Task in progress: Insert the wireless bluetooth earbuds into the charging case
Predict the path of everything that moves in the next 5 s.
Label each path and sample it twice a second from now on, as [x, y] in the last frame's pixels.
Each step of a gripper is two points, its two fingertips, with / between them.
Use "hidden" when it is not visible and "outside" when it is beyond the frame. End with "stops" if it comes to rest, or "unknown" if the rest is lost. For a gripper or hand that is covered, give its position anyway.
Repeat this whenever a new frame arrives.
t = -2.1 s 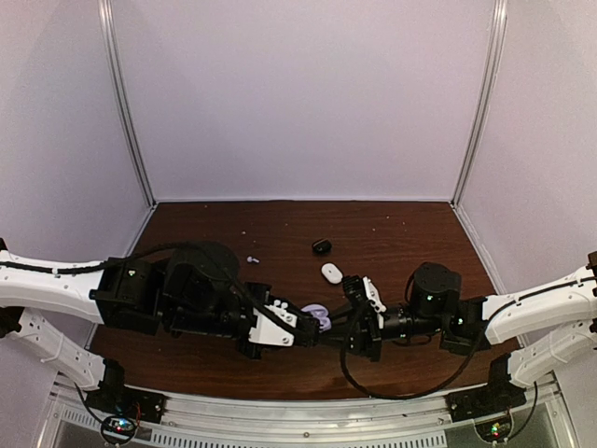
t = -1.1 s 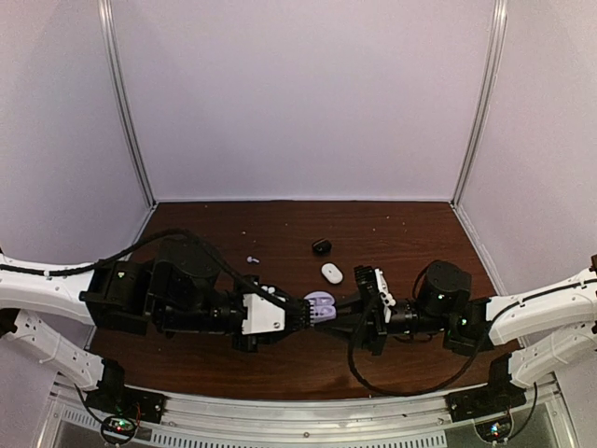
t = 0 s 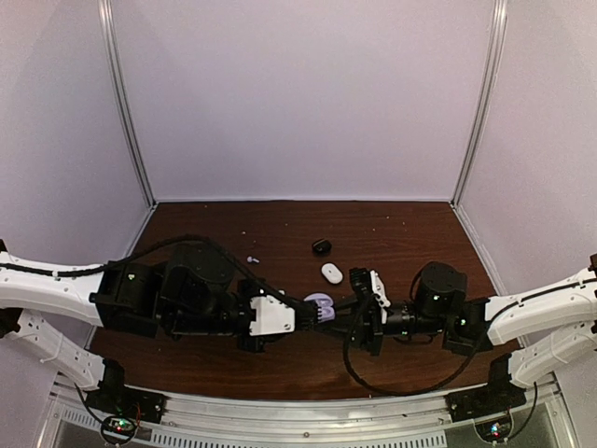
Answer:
purple charging case: [319, 308] [331, 302] [342, 295] stops
purple earbud: [253, 259] hidden [253, 259] [253, 259] [253, 259] [253, 259] hidden hidden [194, 371] stops
robot's left gripper: [305, 310]/[305, 323] [264, 259]/[270, 278] [224, 242]/[239, 245] [232, 253]/[249, 250] [235, 263]/[252, 259] [244, 256]/[258, 254] [248, 261]/[252, 261] [252, 295]/[256, 296] [228, 336]/[237, 342] [209, 328]/[224, 334] [182, 364]/[196, 369]
robot's right gripper: [315, 327]/[315, 318] [327, 318]/[328, 309] [338, 310]/[340, 302] stops

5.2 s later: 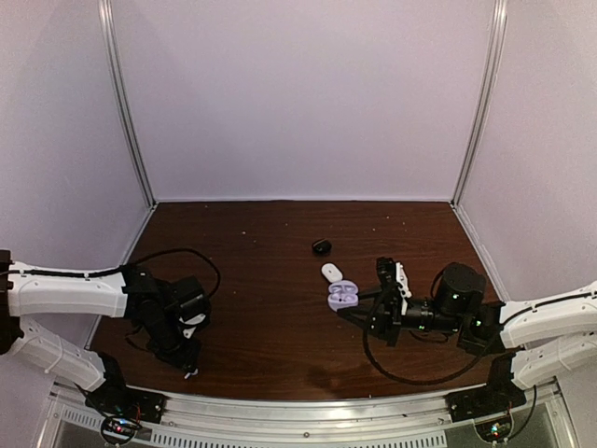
purple charging case: [342, 295] [343, 296] [345, 296] [346, 297] [346, 297] [346, 298] [345, 298] [344, 299] [343, 299] [341, 300] [329, 282]
purple earbud: [191, 372] [189, 373] [192, 375] [194, 376] [195, 375] [195, 375] [195, 376] [203, 365] [218, 343] [233, 322] [260, 266]
robot's left gripper: [183, 365]/[194, 371] [187, 366]/[197, 372] [191, 372]/[198, 378] [193, 370]/[202, 377] [198, 365]/[206, 371] [198, 368]/[206, 374] [199, 369]/[206, 375] [199, 371]/[206, 377] [203, 368]/[207, 371] [234, 311]/[238, 314] [260, 253]/[264, 256]
robot's right gripper: [338, 311]/[340, 302] [339, 312]/[341, 303] [340, 312]/[342, 304] [342, 313]/[343, 304] [342, 313]/[343, 304] [341, 313]/[343, 305] [341, 314]/[342, 306] [341, 314]/[342, 306] [341, 314]/[342, 306] [338, 314]/[340, 306] [323, 296]/[326, 289]

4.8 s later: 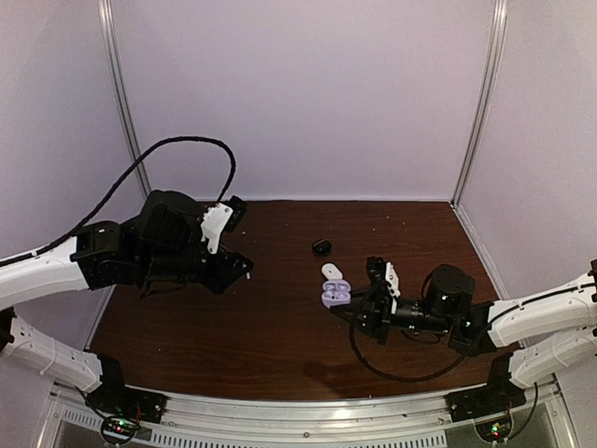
purple charging case: [336, 293] [327, 278] [325, 269] [325, 259] [326, 252] [326, 254] [326, 256] [327, 257] [327, 255] [326, 255] [325, 281]
purple earbud: [248, 274] [277, 260] [307, 251] [326, 251] [327, 249] [328, 251] [328, 255] hidden [327, 256] [324, 255] [321, 282]
robot's left gripper: [247, 263]/[251, 265] [279, 252]/[283, 256] [306, 236]/[310, 240] [320, 239]/[324, 243] [320, 242]/[324, 246] [320, 244]/[324, 249] [323, 250]/[327, 255] [325, 257]/[330, 264] [325, 253]/[338, 269] [313, 235]/[338, 271] [290, 230]/[311, 279]
robot's right gripper: [332, 307]/[334, 300] [319, 289]/[323, 282] [319, 283]/[325, 276] [316, 271]/[323, 264] [315, 266]/[321, 259] [317, 266]/[324, 260] [318, 269]/[325, 262] [320, 269]/[327, 263] [320, 267]/[327, 261] [319, 267]/[326, 261] [318, 298]/[322, 289]

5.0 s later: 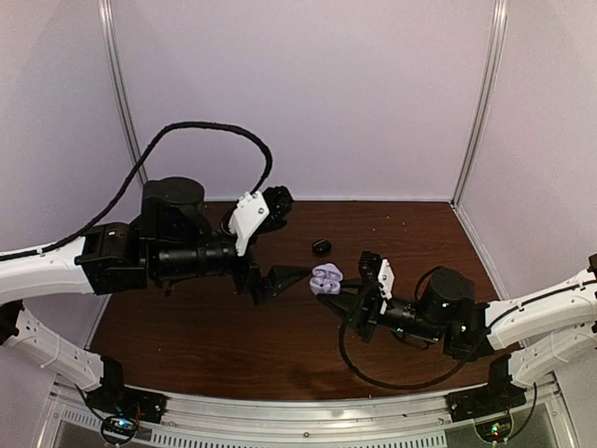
purple charging case: [326, 280] [319, 301] [319, 304] [319, 306] [321, 303] [322, 303] [323, 304] [328, 306] stops
purple earbud: [322, 281] [315, 301] hidden hidden [317, 302] [317, 304] [317, 305] hidden hidden hidden [321, 307]
robot's left gripper: [286, 224]/[309, 272] [313, 263]/[324, 313] [317, 268]/[330, 312] [319, 270]/[334, 312] [315, 266]/[329, 313] [310, 268]/[318, 320] [321, 290]/[319, 339] [324, 291]/[325, 336] [325, 295]/[327, 329] [324, 296]/[325, 332] [310, 290]/[312, 326]
robot's right gripper: [319, 295]/[323, 287] [314, 320]/[316, 310] [314, 324]/[316, 314] [314, 326]/[316, 316] [316, 322]/[317, 312] [318, 320]/[319, 309] [318, 319]/[319, 309] [324, 319]/[323, 310] stops

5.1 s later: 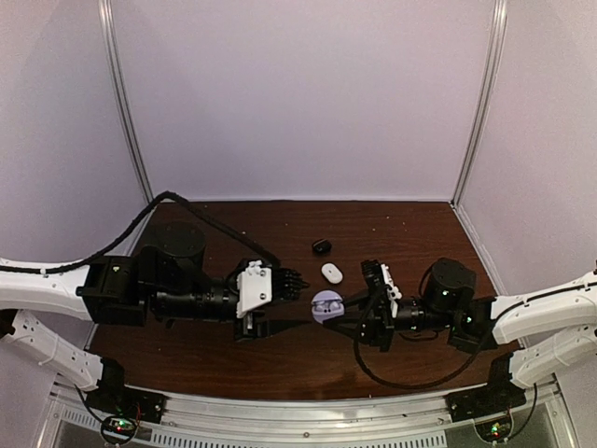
purple charging case: [327, 306] [325, 308] [323, 318] [320, 328] [319, 334] [318, 336] [318, 338] [317, 343] stops
purple earbud: [321, 307] [320, 310] [318, 319] [316, 330] [315, 335] [314, 338] [313, 341] [312, 345] stops
robot's left gripper: [308, 289]/[310, 323] [315, 325]/[314, 341] [308, 317]/[306, 339] [307, 320]/[303, 342] [312, 325]/[307, 350] [312, 330]/[307, 351] [310, 331]/[303, 354] [309, 337]/[303, 354] [308, 335]/[300, 356] stops
robot's right gripper: [324, 322]/[324, 313] [321, 327]/[321, 317] [320, 334]/[320, 325] [319, 346]/[318, 336] [318, 354]/[316, 344] [318, 355]/[316, 346] [318, 357]/[316, 348] [318, 361]/[316, 352] [317, 358]/[315, 349] [314, 355]/[313, 346] [313, 356]/[311, 347]

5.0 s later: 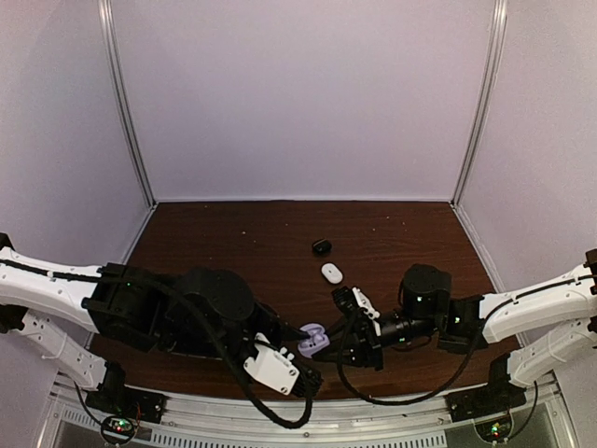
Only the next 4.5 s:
robot's left gripper: [306, 335]/[297, 356] [303, 338]/[295, 356] [303, 342]/[300, 349] [303, 343]/[303, 343] [302, 340]/[300, 344] [303, 329]/[294, 350] [307, 330]/[296, 355] [306, 333]/[298, 353] [305, 335]/[299, 350] [306, 321]/[301, 340]

